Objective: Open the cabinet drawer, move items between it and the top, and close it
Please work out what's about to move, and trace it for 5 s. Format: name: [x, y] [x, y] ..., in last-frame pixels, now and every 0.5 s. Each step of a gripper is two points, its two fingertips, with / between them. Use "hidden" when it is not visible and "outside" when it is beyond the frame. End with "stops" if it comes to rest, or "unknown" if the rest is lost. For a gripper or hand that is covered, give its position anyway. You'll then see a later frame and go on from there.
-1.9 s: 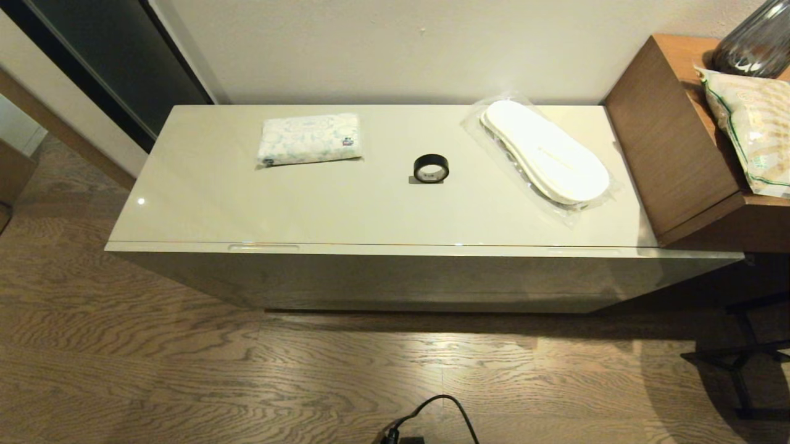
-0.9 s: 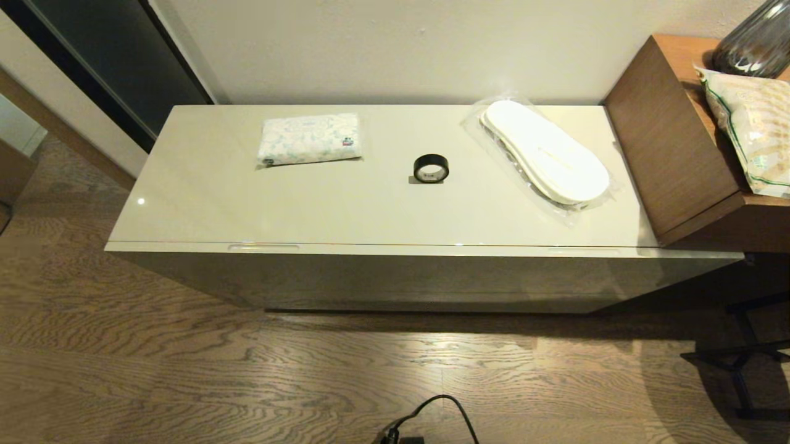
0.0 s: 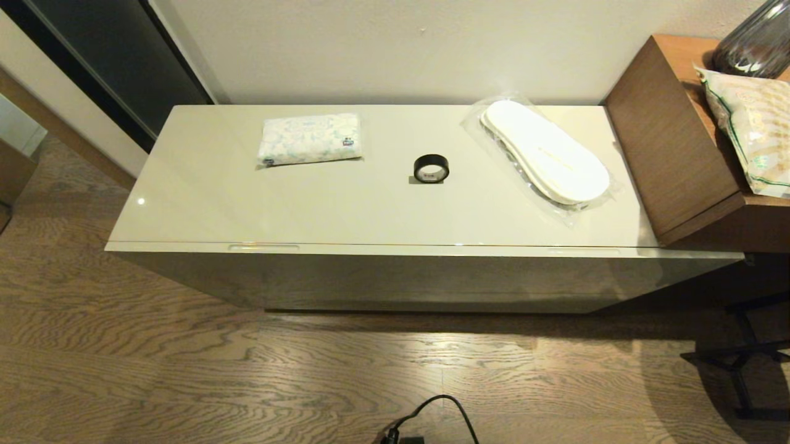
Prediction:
glossy beige cabinet drawer: [425, 274] [425, 274] [425, 274] [425, 274] [425, 274] [425, 274] [425, 274] [425, 274] [424, 275] [420, 288] [420, 316]
robot's right gripper: outside outside [778, 171]/[780, 172] [632, 206]/[634, 206] [619, 260]/[621, 260] [602, 270]/[604, 270] [588, 262]/[589, 263] [579, 259]/[580, 260] [574, 275]/[575, 275] [583, 312]/[585, 313] [635, 364]/[637, 364]

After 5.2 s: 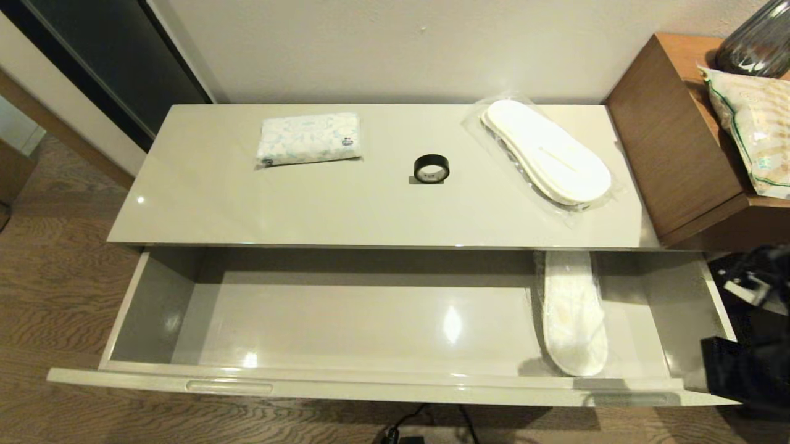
glossy beige cabinet drawer: [420, 327] [422, 345] stops
robot's right gripper: [682, 391]/[684, 391] outside outside outside [659, 221]/[661, 222] [598, 179]/[599, 179] [586, 190]/[587, 191] [585, 192]/[587, 193] [580, 188]/[600, 198] [574, 172]/[614, 192] [564, 184]/[610, 206]

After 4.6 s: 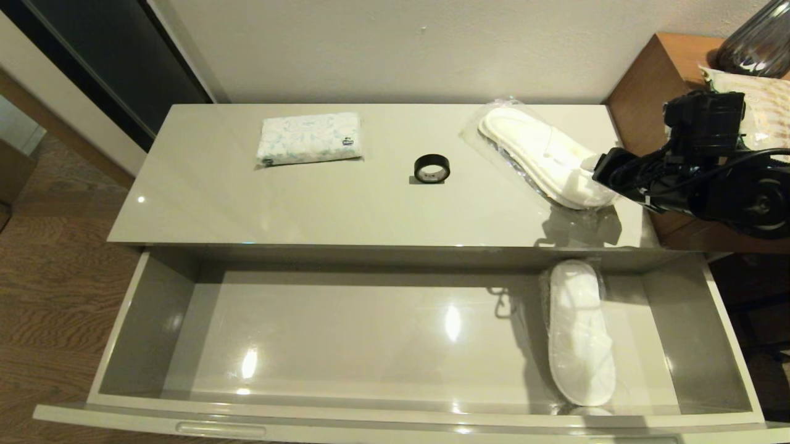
white slippers in plastic wrap: [547, 158] [546, 158] [546, 158] [546, 158] [567, 174] [646, 233] [699, 284] [666, 304] [629, 322] [631, 350] [599, 330]
robot's right gripper: [575, 172]/[617, 192] [559, 188]/[606, 210] [559, 201]/[588, 215] [567, 202]/[576, 206] [588, 189]/[595, 192] [706, 193]/[715, 197] outside [753, 330]/[762, 334] [694, 366]/[702, 370] [695, 372]/[703, 375] [658, 347]/[665, 348]

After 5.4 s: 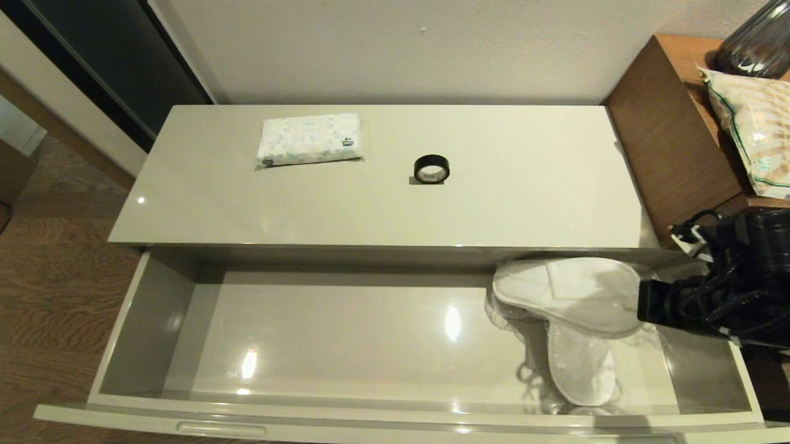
white slippers in plastic wrap: [571, 296] [547, 294] stops
robot's right gripper: [619, 309]/[624, 310] [604, 303]/[609, 304] [599, 299]/[631, 304] [604, 288]/[656, 297] [623, 249]/[670, 256] [768, 258]/[770, 259] [778, 201]/[780, 202] [693, 146]/[694, 147] [559, 153]/[561, 153] [451, 166]/[452, 166] [435, 178]/[436, 178]

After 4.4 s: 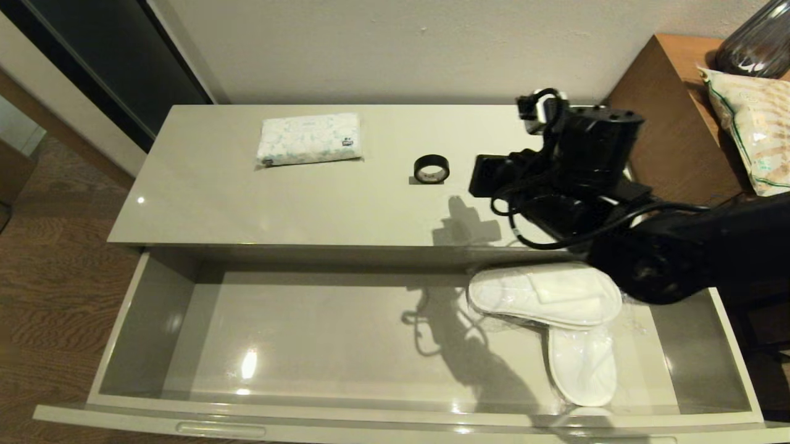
black tape roll: [431, 169] [435, 168] [438, 167] [431, 169] [424, 167] [428, 157] [429, 161] [441, 156] [464, 149] [510, 194] [538, 297]
robot's right gripper: [471, 163]/[472, 163] [432, 175]/[434, 174] [433, 182]/[447, 181] [423, 180]/[462, 177] [412, 172]/[458, 168] [405, 166]/[448, 160] [408, 167]/[438, 162] [419, 159]/[449, 155] [441, 153]/[473, 148] [478, 195]/[515, 192] [513, 306]/[551, 298]

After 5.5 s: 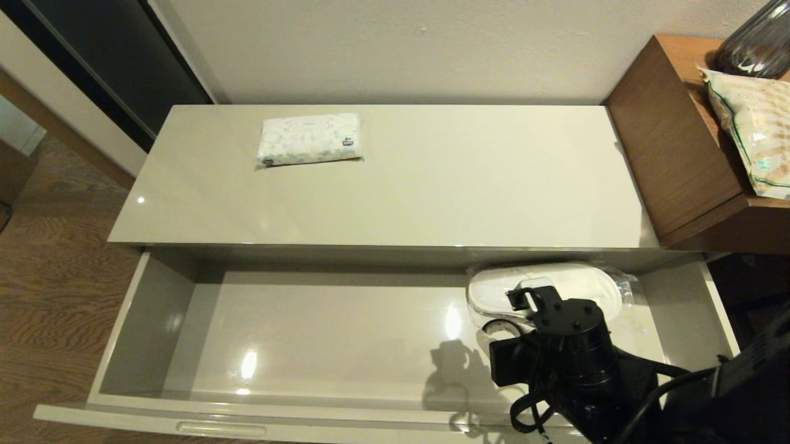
black tape roll: [502, 338] [487, 336] [484, 340] hidden hidden hidden [456, 390] hidden [481, 381] stops
robot's right gripper: [479, 344]/[512, 335] [466, 340]/[498, 332] [464, 344]/[495, 336] [470, 345]/[499, 339] [472, 351]/[501, 343] [471, 361]/[495, 352] [472, 360]/[495, 351] [463, 361]/[504, 346] [455, 351]/[505, 332] [479, 313]/[545, 288] [729, 234]/[780, 231]

